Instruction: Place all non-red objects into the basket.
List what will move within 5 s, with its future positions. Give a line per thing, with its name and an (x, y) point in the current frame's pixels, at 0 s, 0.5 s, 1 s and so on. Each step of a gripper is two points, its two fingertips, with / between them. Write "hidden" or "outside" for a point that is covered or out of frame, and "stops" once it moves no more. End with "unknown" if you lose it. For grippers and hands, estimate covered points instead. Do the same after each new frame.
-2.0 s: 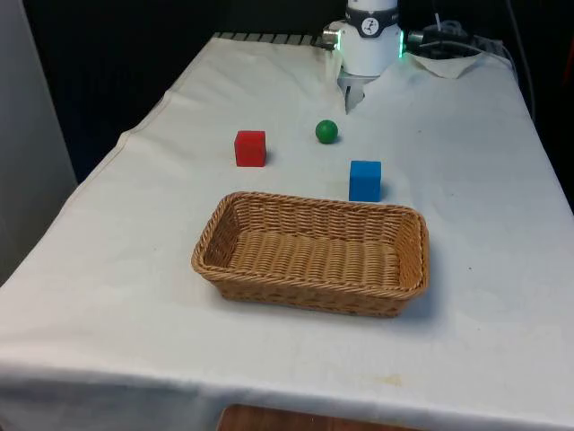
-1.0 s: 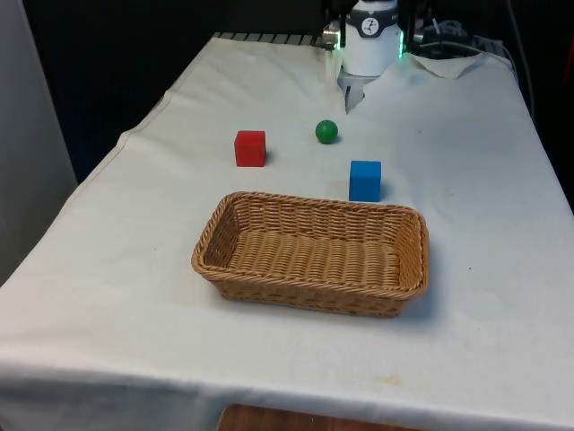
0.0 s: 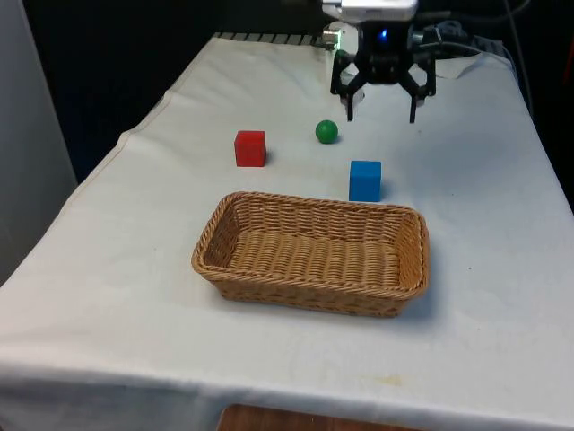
blue cube: (365, 181) (365, 181) (365, 181) (365, 181) (365, 181) (367, 179) (365, 165) (353, 143) (342, 120) (330, 107) (314, 132)
black two-finger gripper: (350, 121)/(412, 123) (347, 132)/(407, 135) (341, 162)/(400, 165) (340, 177)/(397, 182) (340, 184)/(393, 188) (349, 186)/(384, 189) (346, 173)/(383, 175) (335, 151)/(373, 153) (323, 129)/(362, 132) (310, 117)/(351, 119) (294, 141)/(337, 146)

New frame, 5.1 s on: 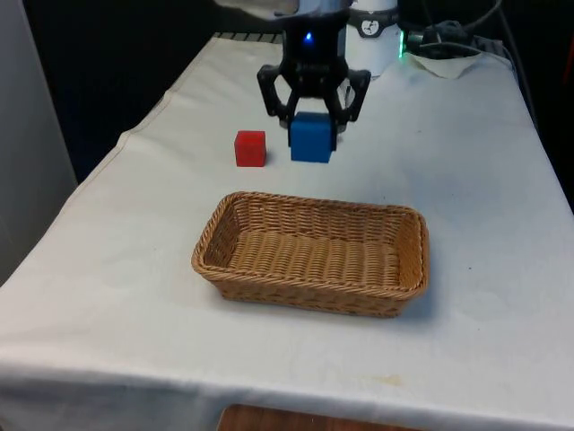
blue cube: (311, 137) (284, 180) (266, 228) (262, 250) stops
black two-finger gripper: (291, 146)/(334, 151) (265, 188)/(308, 193) (246, 234)/(289, 242) (240, 251)/(288, 258) (233, 229)/(291, 236) (226, 208)/(294, 215) (233, 164)/(304, 169) (251, 115)/(324, 116) (267, 68)/(341, 66) (282, 39)/(356, 35) (295, 26)/(367, 19)

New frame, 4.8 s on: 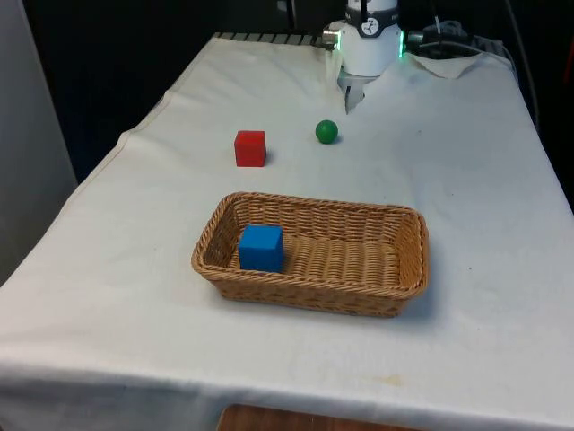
black two-finger gripper: (291, 29)/(364, 23) (301, 22)/(370, 13) (304, 30)/(370, 21) (310, 44)/(371, 36) (314, 58)/(371, 51) (313, 72)/(368, 65) (311, 86)/(364, 80) (306, 98)/(357, 93) (301, 109)/(351, 106) (301, 117)/(350, 114) (305, 121)/(353, 118)

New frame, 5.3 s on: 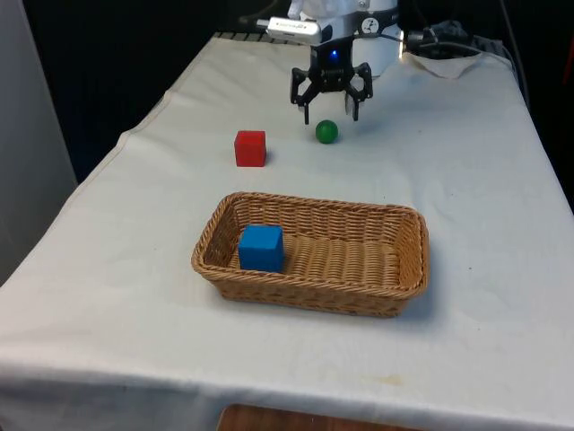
green ball: (326, 132) (326, 132) (326, 132) (321, 132) (317, 131) (314, 131) (308, 129) (323, 117) (341, 105) (357, 92) (373, 80)
black two-finger gripper: (307, 124)/(355, 120) (306, 129)/(355, 126) (301, 137)/(349, 136) (286, 141)/(334, 140) (283, 138)/(329, 136) (287, 136)/(327, 135) (295, 137)/(321, 136) (310, 127)/(337, 125) (327, 116)/(355, 113) (343, 104)/(372, 101) (358, 93)/(390, 88)

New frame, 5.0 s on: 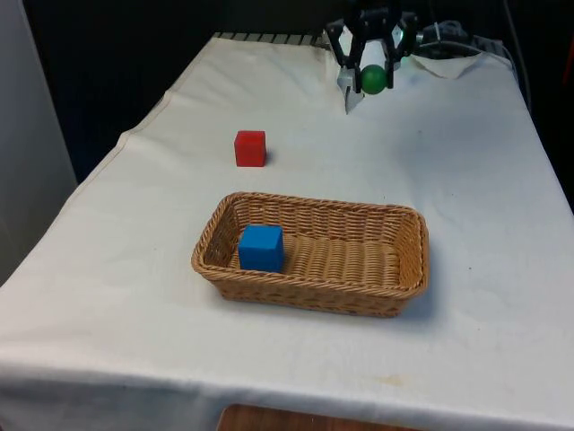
green ball: (373, 80) (389, 97) (385, 130) (380, 163) (370, 191) (350, 210) (331, 229) (311, 234) (296, 230) stops
black two-finger gripper: (358, 93)/(390, 88) (373, 111)/(407, 106) (368, 144)/(403, 139) (363, 178)/(400, 173) (357, 204)/(398, 199) (347, 219)/(400, 213) (338, 234)/(403, 228) (332, 222)/(402, 216) (329, 192)/(401, 186) (329, 157)/(403, 149) (330, 121)/(405, 113)

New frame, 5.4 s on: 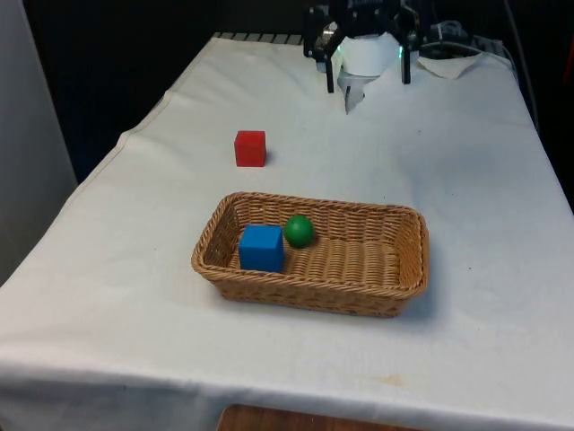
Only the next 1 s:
black two-finger gripper: (330, 92)/(406, 84) (322, 81)/(399, 75) (314, 69)/(391, 66)

